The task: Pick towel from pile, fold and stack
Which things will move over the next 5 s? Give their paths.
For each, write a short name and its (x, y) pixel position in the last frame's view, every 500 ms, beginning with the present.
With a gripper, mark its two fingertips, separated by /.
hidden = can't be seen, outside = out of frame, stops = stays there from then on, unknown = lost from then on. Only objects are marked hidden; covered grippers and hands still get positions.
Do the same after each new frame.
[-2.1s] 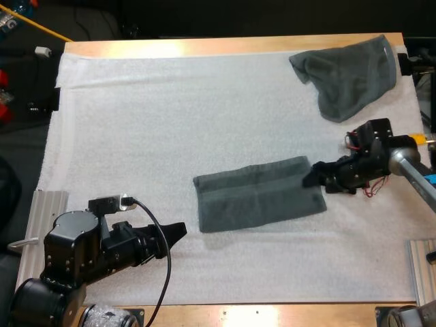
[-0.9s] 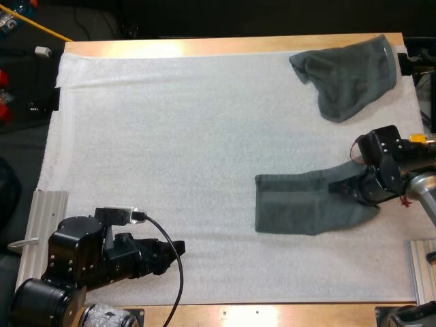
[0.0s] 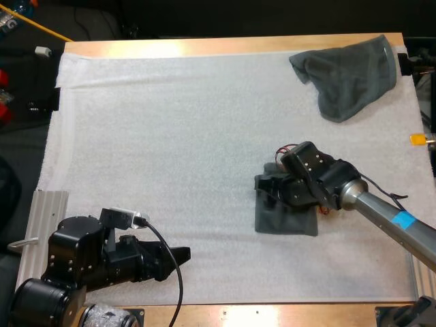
robot's left gripper: (172, 247)/(192, 248) (172, 247)/(192, 248) (172, 246)/(192, 249) (172, 246)/(192, 248) (172, 246)/(192, 248) (181, 215)/(204, 218) (225, 196)/(248, 194) (243, 195)/(264, 185) (248, 206)/(268, 195) (277, 218)/(301, 210) (290, 220)/(292, 220)
robot's right gripper: (265, 194)/(286, 192) (238, 210)/(265, 205) (243, 215)/(270, 206) (280, 221)/(309, 203) (338, 243)/(372, 227) (358, 247)/(395, 233) stops

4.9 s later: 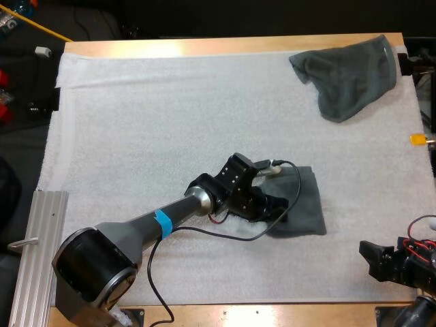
dark grey towel: (293, 202) (227, 197) (162, 191) (129, 192) (119, 198) (115, 200) stops
robot's left gripper: (290, 221)/(299, 218) (245, 202)/(246, 202) (148, 192)/(149, 191) (112, 197)/(114, 197) (98, 201)/(112, 197) (81, 192)/(111, 184) (84, 167)/(113, 156) (99, 170)/(124, 160) (105, 175)/(129, 165) (95, 173)/(122, 162) (107, 215)/(133, 205)
robot's right gripper: (360, 247)/(397, 232) (360, 247)/(397, 232) (347, 244)/(381, 229) (338, 239)/(368, 223) stops

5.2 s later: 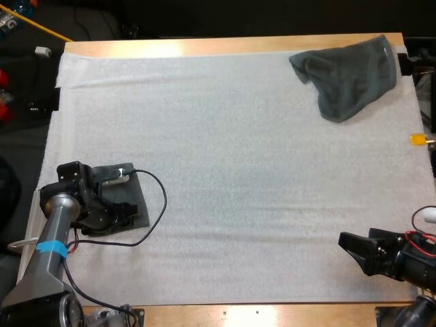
robot's left gripper: (109, 218)/(135, 208) (95, 178)/(122, 169) (95, 167)/(123, 159) (109, 179)/(137, 172) (127, 184)/(157, 184) (107, 193)/(141, 195) (87, 232)/(125, 238) (76, 289)/(116, 297) (85, 286)/(123, 294) (95, 248)/(131, 256) (106, 237)/(140, 244)
robot's right gripper: (338, 238)/(369, 223) (338, 238)/(369, 223) (327, 227)/(359, 210) (294, 186)/(326, 170) (368, 174)/(406, 167) (407, 202)/outside (425, 247)/outside (434, 273)/outside (434, 271)/outside outside (413, 236)/outside

